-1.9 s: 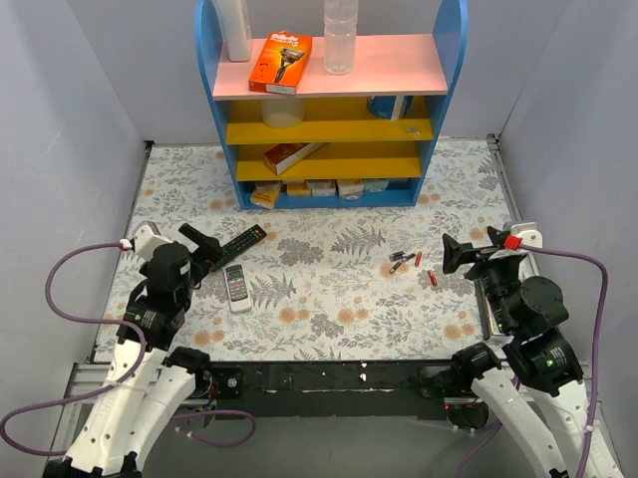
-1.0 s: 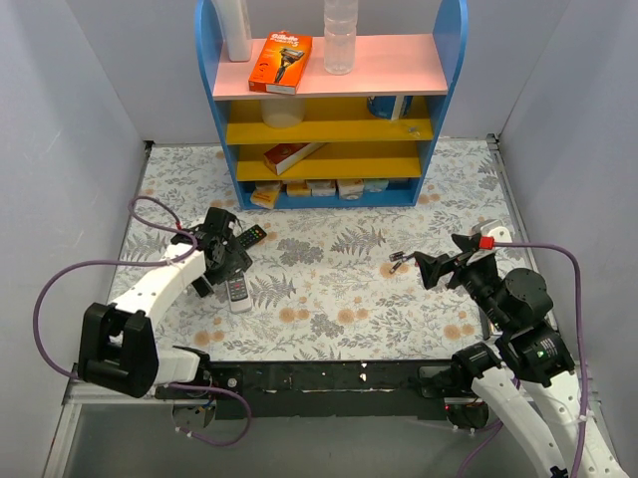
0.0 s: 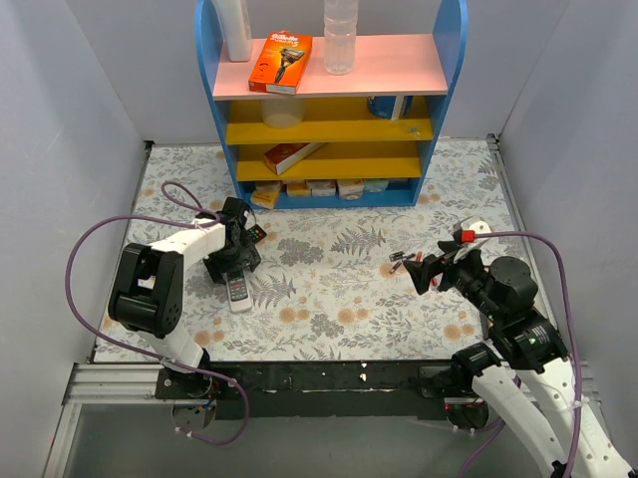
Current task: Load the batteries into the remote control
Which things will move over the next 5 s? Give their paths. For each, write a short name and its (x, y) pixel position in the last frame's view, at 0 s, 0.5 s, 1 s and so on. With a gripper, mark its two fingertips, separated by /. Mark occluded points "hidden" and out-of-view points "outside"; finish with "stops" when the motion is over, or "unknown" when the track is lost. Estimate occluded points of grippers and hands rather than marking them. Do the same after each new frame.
white remote control: (237, 288) (267, 277) (296, 266) (331, 247) (346, 241) (346, 241) (346, 238) (342, 240) (339, 240) (325, 247) (308, 252)
robot's left gripper: (224, 283)/(250, 271) (238, 285)/(258, 277) (282, 265)/(299, 254) (325, 234)/(335, 225) (343, 229)/(349, 224) (341, 229)/(352, 225) (328, 233)/(350, 224) (322, 237)/(347, 221) (332, 233)/(344, 227) (320, 236)/(323, 234) (302, 242)/(303, 240)
robot's right gripper: (405, 260)/(437, 243) (393, 272)/(420, 253) (367, 284)/(385, 268) (350, 271)/(357, 258) (342, 267)/(344, 255) (342, 267)/(343, 257) (340, 256)/(353, 245) (337, 263)/(353, 250) (335, 264)/(350, 251) (327, 260)/(352, 242) (326, 253)/(348, 251)

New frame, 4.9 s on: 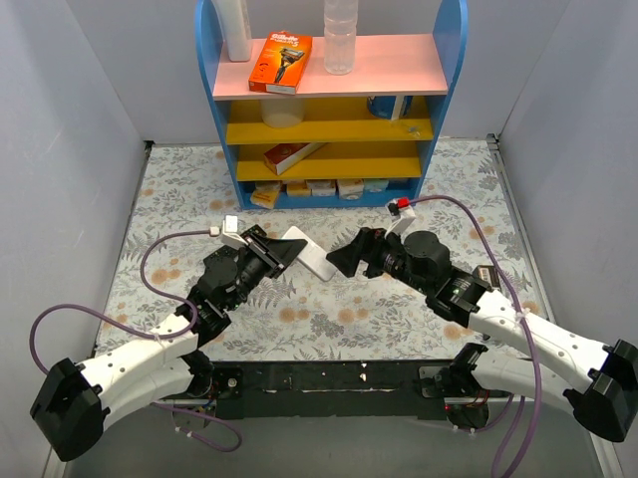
white remote control: (309, 253) (304, 249) (304, 250) (305, 251) (300, 247) (294, 242) (281, 250) (273, 259) (275, 263) (280, 264) (294, 258)
white battery cover: (324, 268) (320, 263) (321, 264) (322, 265) (335, 267) (352, 269) (349, 282) (338, 297) (346, 299) stops
robot's left gripper: (302, 241)/(305, 239) (298, 237)/(299, 235) (296, 235)/(297, 233) (297, 238)/(297, 236) (292, 234)/(293, 232) (286, 231)/(287, 229) (266, 241)/(268, 239) (263, 250)/(264, 248) (266, 253)/(268, 250) (272, 255)/(273, 252) (286, 249)/(287, 247)
robot's right gripper: (328, 254)/(352, 250) (322, 257)/(334, 259) (324, 254)/(328, 256) (327, 258)/(331, 259) (335, 258)/(338, 260) (348, 256)/(348, 256) (339, 282)/(339, 282) (334, 284)/(334, 284) (346, 287)/(354, 289) (362, 281)/(383, 279) (330, 261)/(352, 245)

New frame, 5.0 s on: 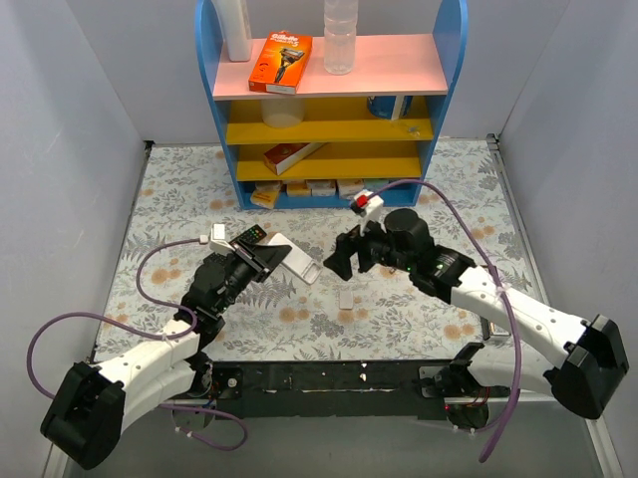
white remote control: (295, 258) (297, 251) (297, 252) (294, 261) (292, 267) stops
robot's left gripper: (287, 247)/(289, 245) (292, 239)/(293, 237) (292, 241)/(293, 239) (288, 246)/(290, 244) (285, 256)/(287, 254) stops
robot's right gripper: (325, 261)/(346, 243) (307, 267)/(327, 243) (304, 269)/(322, 243) (320, 265)/(344, 243) (381, 254)/(410, 249) (389, 257)/(412, 248) (395, 257)/(410, 250) (396, 271)/(411, 264) (399, 272)/(411, 260) (393, 269)/(402, 258) (390, 268)/(394, 262)

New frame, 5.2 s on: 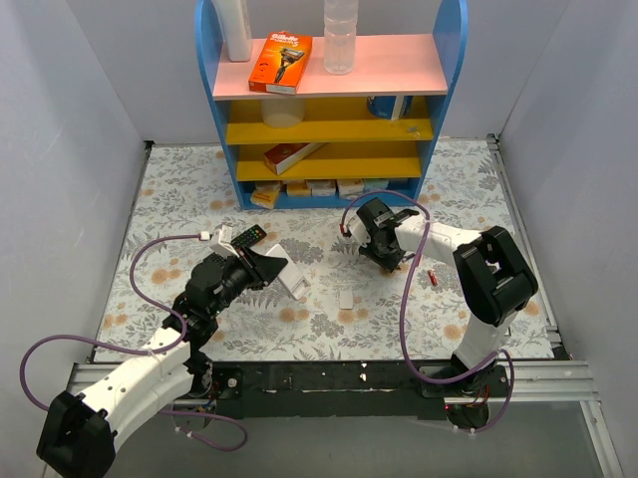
white remote control: (288, 271) (289, 270) (298, 266) (307, 263) (309, 261) (309, 259) (308, 257) (308, 257) hidden hidden hidden
robot's left gripper: (282, 259)/(286, 258) (284, 258)/(288, 257) (300, 250)/(303, 249) (311, 248)/(313, 248) (313, 247)/(315, 247) (314, 245)/(316, 245) (315, 243)/(316, 243) (314, 245)/(316, 245) (312, 244)/(314, 243) (310, 245)/(312, 244) (306, 245)/(308, 244)
robot's right gripper: (389, 269)/(393, 263) (386, 268)/(386, 268) (352, 250)/(352, 250) (315, 274)/(315, 274) (308, 280)/(308, 280) stops

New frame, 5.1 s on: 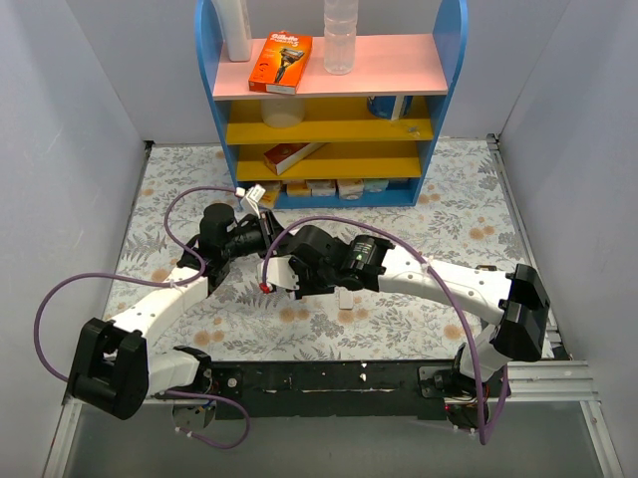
robot's left gripper: (305, 245)/(308, 244) (305, 247)/(308, 246) (307, 250)/(309, 249) (310, 254)/(312, 253) (308, 255)/(311, 255) (306, 257)/(309, 257) (307, 254)/(309, 253) (309, 248)/(311, 247) (310, 250)/(312, 248) (310, 250)/(312, 247) (301, 256)/(303, 256)
robot's right gripper: (309, 282)/(309, 282) (307, 284)/(307, 284) (308, 288)/(308, 288) (307, 292)/(307, 292) (306, 295)/(306, 292) (313, 305)/(311, 298) (309, 305)/(307, 287) (311, 301)/(310, 283) (309, 296)/(308, 285) (308, 293)/(307, 288) (304, 301)/(305, 273)

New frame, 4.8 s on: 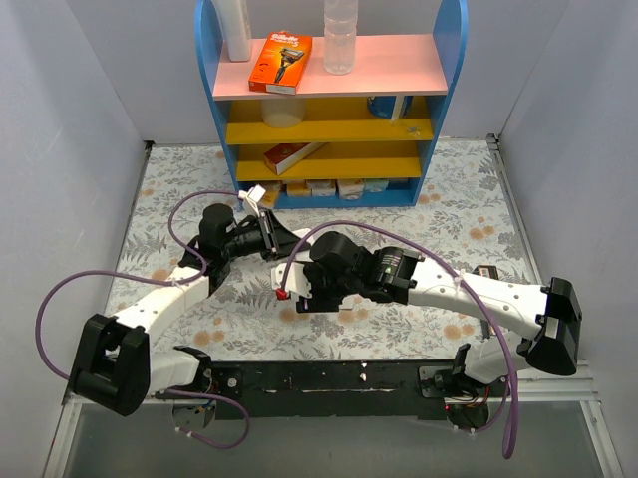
white remote control: (309, 259) (296, 272) (289, 278) (286, 282) (286, 284) stops
black battery: hidden (397, 256) (397, 256) (397, 256) (397, 256) (397, 256) (397, 256) (397, 256) (395, 260) (389, 271) (388, 274)
robot's left gripper: (309, 247)/(311, 245) (290, 268)/(293, 268) (285, 265)/(288, 265) (284, 270)/(287, 271) (284, 272)/(287, 272) stops
robot's right gripper: (308, 304)/(306, 282) (319, 262)/(335, 231) (377, 239)/(397, 233) (400, 253)/(408, 253) (403, 254)/(407, 254) (401, 254)/(406, 253) (397, 249)/(407, 247) (395, 249)/(404, 246) (392, 255)/(401, 253) (386, 267)/(393, 263) (386, 260)/(400, 258)

